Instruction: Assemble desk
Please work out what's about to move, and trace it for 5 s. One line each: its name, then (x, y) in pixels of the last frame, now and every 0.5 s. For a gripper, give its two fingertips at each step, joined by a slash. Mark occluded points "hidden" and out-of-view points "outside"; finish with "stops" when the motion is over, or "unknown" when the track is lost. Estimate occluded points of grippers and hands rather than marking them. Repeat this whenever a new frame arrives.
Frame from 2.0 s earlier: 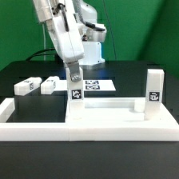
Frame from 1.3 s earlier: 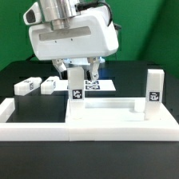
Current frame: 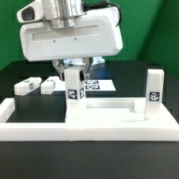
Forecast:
white desk leg: (154, 95) (152, 90) (153, 95) stops
gripper: (68, 80)/(81, 80) (70, 80)/(73, 82) (67, 81)/(81, 83) (61, 84)/(88, 84) (66, 85)/(97, 82) (71, 84)/(86, 84) (70, 84)/(77, 86) (72, 84)/(76, 87) (68, 83)/(92, 86) (61, 85)/(93, 81) (68, 84)/(86, 82)

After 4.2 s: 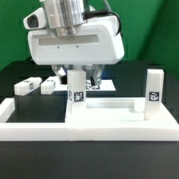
gripper: (66, 84)/(93, 84) (61, 85)/(93, 81) (69, 84)/(83, 83) (71, 83)/(81, 85) (68, 82)/(73, 85) (79, 82)/(76, 86) (80, 82)/(74, 86) (93, 68)/(84, 74) (100, 64)/(93, 70) (110, 66)/(107, 73) (120, 75)/(119, 84)

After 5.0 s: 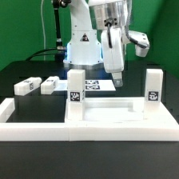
white desk leg: (76, 95) (76, 95) (76, 95) (76, 95) (76, 95) (76, 95) (73, 93) (73, 92) (85, 92) (99, 89) (121, 87)
white desk leg: (153, 95) (153, 95) (153, 95) (153, 95) (153, 95) (153, 95) (146, 91) (138, 86) (133, 81) (122, 76) (118, 73)
white desk top: (112, 113) (112, 113) (112, 113) (112, 113) (112, 113) (112, 113) (106, 110) (99, 107) (96, 105) (92, 104) (101, 103)
gripper: (120, 75)/(119, 84) (112, 82)/(112, 90) (102, 93)/(104, 100) (107, 100)/(109, 110) (107, 103)/(109, 108) (108, 105)/(108, 106) (108, 105)/(108, 106) (86, 100)/(86, 100) (75, 100)/(76, 100) (69, 101)/(71, 101) (80, 103)/(82, 103)

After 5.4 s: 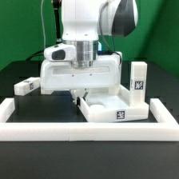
white desk leg: (138, 84) (133, 80) (130, 77) (132, 77) (136, 77) (140, 78) (141, 79) (141, 79) (143, 80) (143, 81) (143, 83)
white desk leg: (115, 72) (101, 71) hidden hidden hidden (79, 77) (79, 78) (79, 78) (79, 79) (78, 81) (78, 82)
white desk top: (108, 102) (98, 101) (93, 101) (96, 103) (101, 105) (108, 106) (111, 108) (112, 109) (113, 110) (113, 111) (113, 113)
gripper: (78, 104)/(80, 104) (73, 104)/(75, 104) (79, 108)/(80, 108) (75, 107)/(76, 107) (93, 113)/(94, 113) (101, 114)/(101, 114) (112, 118)/(112, 118) (111, 118)/(111, 118) (115, 118)/(115, 118) (114, 119)/(113, 117) (114, 120)/(112, 116)

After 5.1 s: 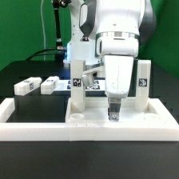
gripper: (114, 120)/(112, 116) (114, 107)/(112, 104) (106, 74)/(109, 76) (80, 49)/(95, 54) (42, 39)/(69, 43) (30, 53)/(60, 54) (19, 58)/(47, 58) (18, 63)/(41, 61) (24, 66)/(46, 64) (33, 73)/(54, 72) (36, 81)/(58, 80)

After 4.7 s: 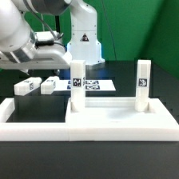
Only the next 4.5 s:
white desk leg: (50, 85) (50, 85) (50, 85) (50, 85) (50, 85) (51, 85) (51, 85) (48, 75) (46, 65) (44, 48)
gripper: (33, 74)/(54, 74) (37, 81)/(58, 80) (35, 83)/(56, 81) (36, 84)/(57, 83) (40, 87)/(60, 86) (44, 87)/(58, 86) (46, 87)/(55, 87) (42, 82)/(51, 81) (39, 62)/(49, 60) (32, 44)/(44, 42)

